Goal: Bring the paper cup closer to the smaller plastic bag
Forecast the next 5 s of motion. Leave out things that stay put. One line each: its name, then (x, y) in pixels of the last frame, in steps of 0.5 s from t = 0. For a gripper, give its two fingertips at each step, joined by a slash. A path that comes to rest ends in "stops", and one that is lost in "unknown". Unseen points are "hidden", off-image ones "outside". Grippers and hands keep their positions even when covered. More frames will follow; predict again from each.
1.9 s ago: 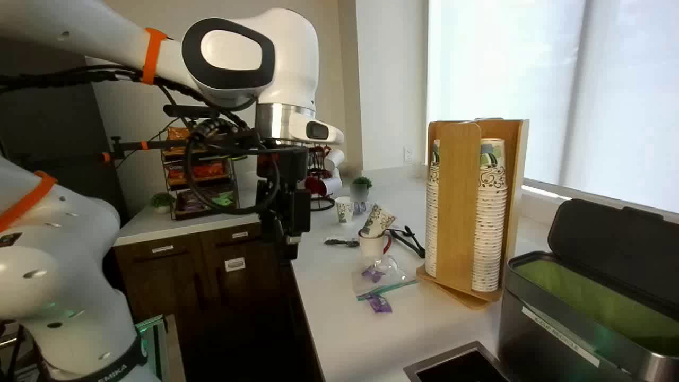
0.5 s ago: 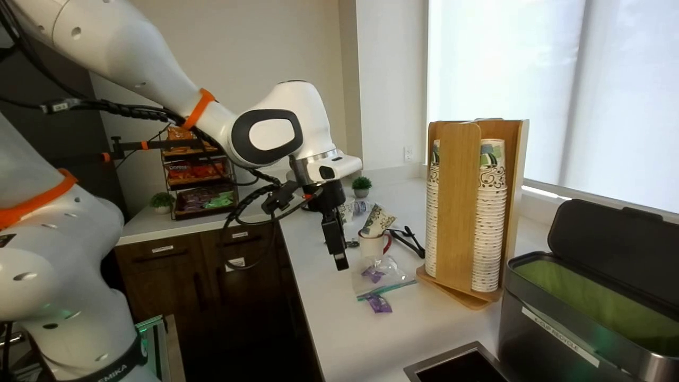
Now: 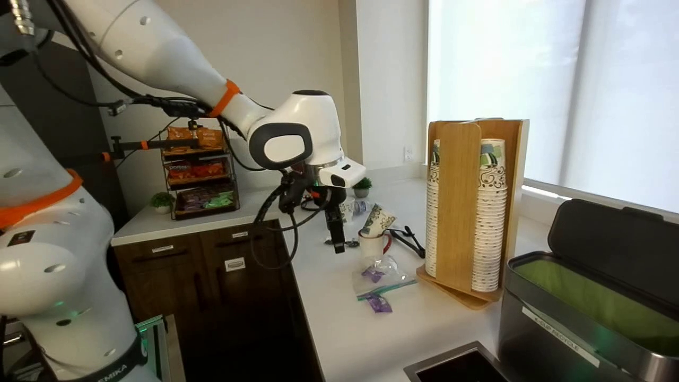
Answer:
patterned paper cup: (377, 222) (377, 222) (377, 222) (377, 222) (377, 222) (377, 222) (376, 219) (371, 204) (356, 183) (343, 183) (342, 184)
gripper: (340, 252)/(335, 232) (376, 232)/(364, 214) (386, 231)/(373, 213) (392, 229)/(382, 210) (396, 225)/(387, 206) (394, 233)/(389, 219) (392, 212)/(391, 210) (391, 203)/(390, 202) (369, 168)/(369, 167) (360, 174)/(359, 173) (357, 170)/(357, 170)

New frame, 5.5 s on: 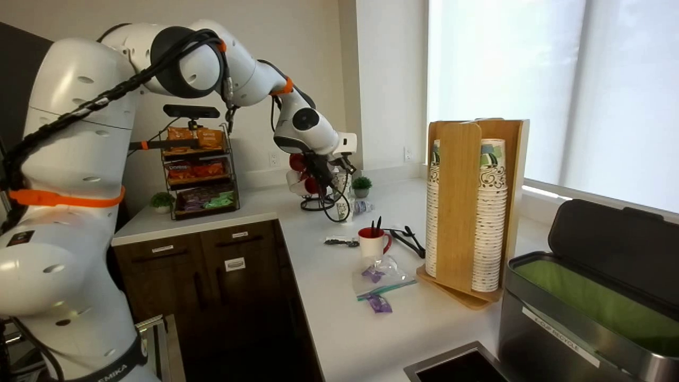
patterned paper cup: (341, 186) (353, 177) (354, 186) (351, 199) (347, 212) (350, 217) (354, 222) (356, 226) (356, 225) (349, 215) (346, 213)
gripper: (351, 171)/(350, 171) (361, 158)/(360, 157) (360, 167)/(360, 167) (361, 169)/(361, 169) (356, 195)/(356, 195) (357, 196)/(357, 196) (360, 198)/(360, 198) (360, 209)/(360, 209) (360, 209)/(360, 208) (353, 201)/(353, 201) (353, 201)/(353, 200)

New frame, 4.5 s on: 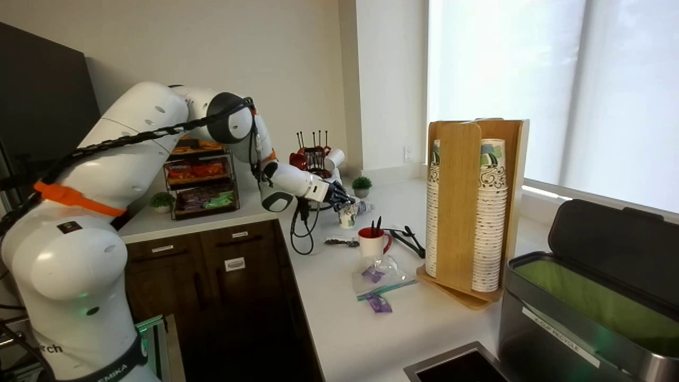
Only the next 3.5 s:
gripper: (353, 201)/(353, 201) (353, 200)/(352, 200) (349, 206)/(349, 205) (348, 213)/(347, 209) (351, 208)/(347, 194) (359, 192)/(353, 176) (353, 178)/(344, 163) (361, 181)/(351, 168)

